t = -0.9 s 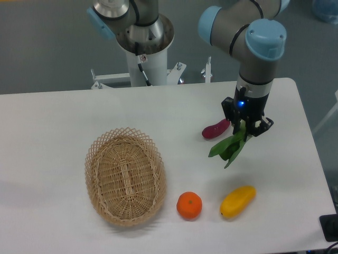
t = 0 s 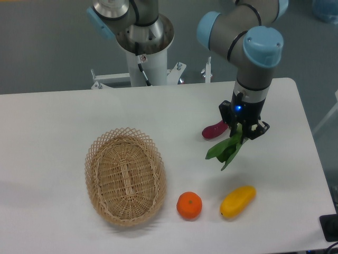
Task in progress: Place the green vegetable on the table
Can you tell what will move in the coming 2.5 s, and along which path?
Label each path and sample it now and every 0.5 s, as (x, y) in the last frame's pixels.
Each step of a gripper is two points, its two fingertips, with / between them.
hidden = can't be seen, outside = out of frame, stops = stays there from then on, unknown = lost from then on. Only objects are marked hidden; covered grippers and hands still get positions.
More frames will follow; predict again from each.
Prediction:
green leafy vegetable: (228, 147) (227, 160) (223, 167) (218, 167) (223, 176) (223, 176)
gripper: (244, 140)/(233, 134) (242, 155)/(232, 148) (240, 163)/(231, 156) (232, 162)/(224, 155) (241, 165)/(220, 146) (260, 155)/(235, 139)

